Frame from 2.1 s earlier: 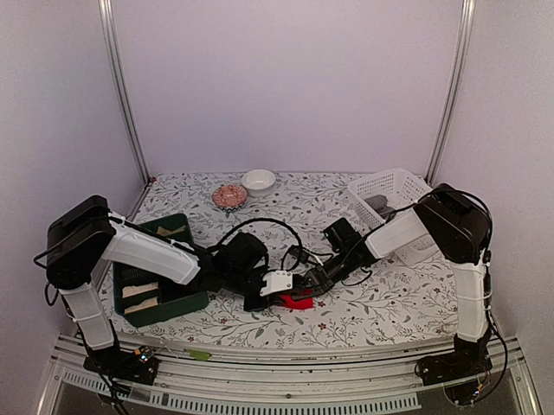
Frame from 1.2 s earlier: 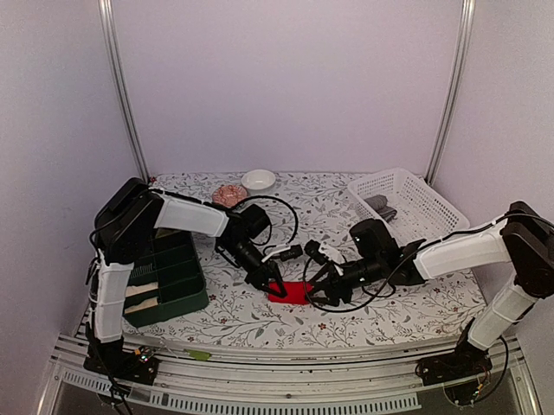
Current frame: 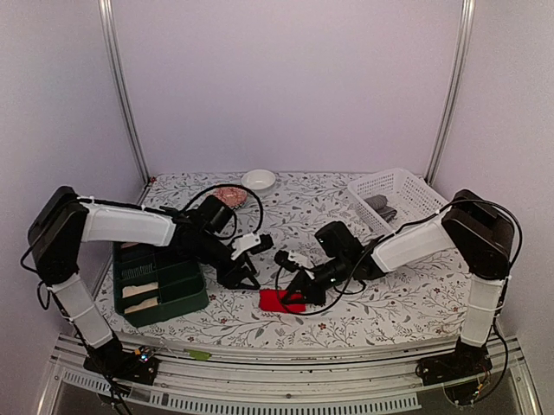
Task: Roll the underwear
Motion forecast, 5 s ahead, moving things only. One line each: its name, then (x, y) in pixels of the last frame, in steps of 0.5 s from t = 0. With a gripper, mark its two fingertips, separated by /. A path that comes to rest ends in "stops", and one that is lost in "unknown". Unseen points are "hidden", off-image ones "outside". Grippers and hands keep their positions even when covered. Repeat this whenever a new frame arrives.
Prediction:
red underwear: (282, 301) (283, 298) (285, 296) (286, 293) (285, 293) (275, 288) (246, 266) (178, 224) (161, 223) (170, 233) (174, 241)
robot's left gripper: (256, 274)/(259, 288) (258, 276)/(261, 302) (277, 296)/(277, 319) (280, 290)/(281, 309) (281, 290)/(281, 298) (272, 294)/(273, 302) (243, 258)/(246, 265) (170, 218)/(174, 223) (147, 218)/(151, 224) (159, 231)/(162, 237) (166, 239)/(168, 245)
robot's right gripper: (284, 300)/(285, 297) (285, 299)/(285, 298) (286, 298)/(286, 298) (286, 297)/(287, 298) (287, 296)/(288, 297) (293, 287)/(295, 291) (295, 242)/(303, 243) (293, 230)/(302, 229) stops

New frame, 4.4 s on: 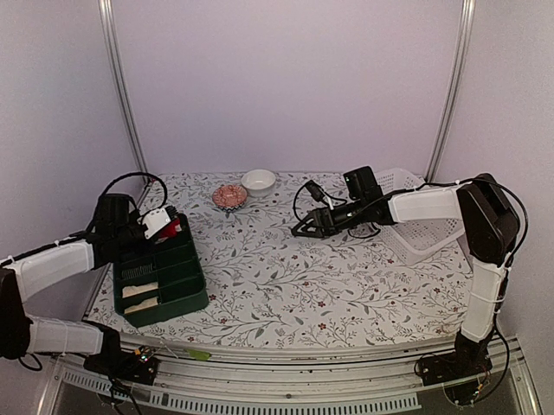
red underwear: (168, 230) (175, 242) (173, 240) (176, 236) (177, 236) (176, 238) (175, 243) stops
robot's left gripper: (155, 224)/(158, 230) (165, 239)/(168, 246) (166, 238)/(168, 244) (172, 238)/(174, 244) (172, 241)/(174, 246) (172, 242)/(173, 247) (175, 251)/(177, 255) (176, 253)/(177, 257) (166, 243)/(170, 254) (164, 208)/(173, 228) (176, 141)/(195, 166)
robot's right gripper: (293, 232)/(304, 231) (293, 232)/(304, 231) (293, 231)/(303, 231) (294, 234)/(303, 233) (293, 232)/(301, 231) (292, 233)/(300, 233) (290, 226)/(297, 227) (291, 226)/(298, 227) (290, 222)/(296, 223) (291, 221)/(296, 222) (315, 171)/(323, 173)

